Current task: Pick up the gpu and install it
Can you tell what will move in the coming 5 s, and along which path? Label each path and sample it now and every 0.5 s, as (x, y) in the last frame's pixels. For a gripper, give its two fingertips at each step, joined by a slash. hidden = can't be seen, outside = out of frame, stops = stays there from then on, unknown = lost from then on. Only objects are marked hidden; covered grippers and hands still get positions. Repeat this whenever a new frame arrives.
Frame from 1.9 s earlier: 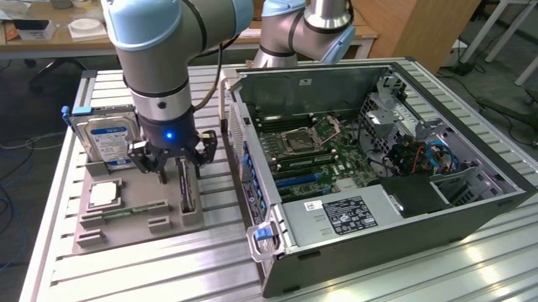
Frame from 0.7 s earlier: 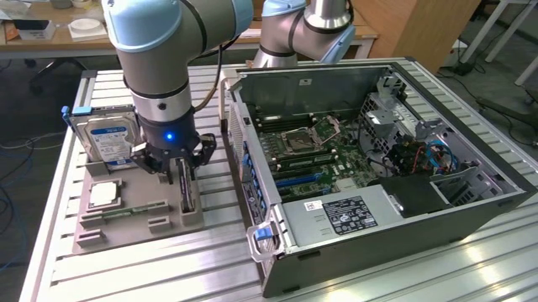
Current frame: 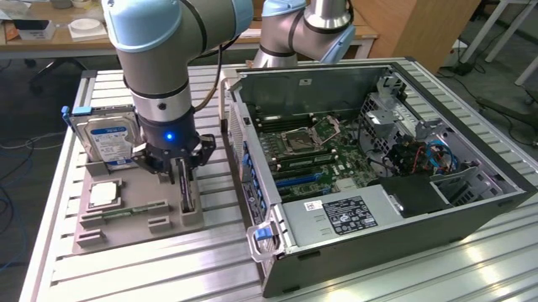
graphics card: (185, 180) (184, 180) (183, 180) (184, 180) (184, 180) (184, 180) (184, 180) (184, 180) (183, 177) (182, 173) (181, 167)
gripper: (193, 177)/(174, 181) (190, 178)/(176, 181) (190, 178)/(176, 181) (192, 178)/(178, 180) (192, 178)/(178, 180) (190, 178)/(180, 180) (190, 178)/(180, 180) (190, 178)/(180, 180) (189, 177)/(180, 179) (188, 172)/(179, 173) (187, 167)/(178, 169)

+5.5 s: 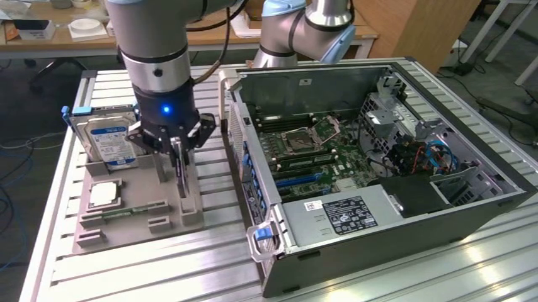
graphics card: (180, 162) (179, 157) (178, 152) (177, 147) (176, 142) (175, 134) (174, 127) (173, 119) (172, 112) (170, 103) (169, 94)
gripper: (187, 162)/(177, 164) (186, 159)/(176, 161) (186, 157)/(176, 159) (185, 151)/(174, 153) (184, 146)/(173, 147) (182, 140)/(172, 141) (181, 132)/(170, 134) (180, 124)/(168, 126) (178, 117)/(167, 118) (177, 109)/(165, 111) (176, 102)/(163, 104)

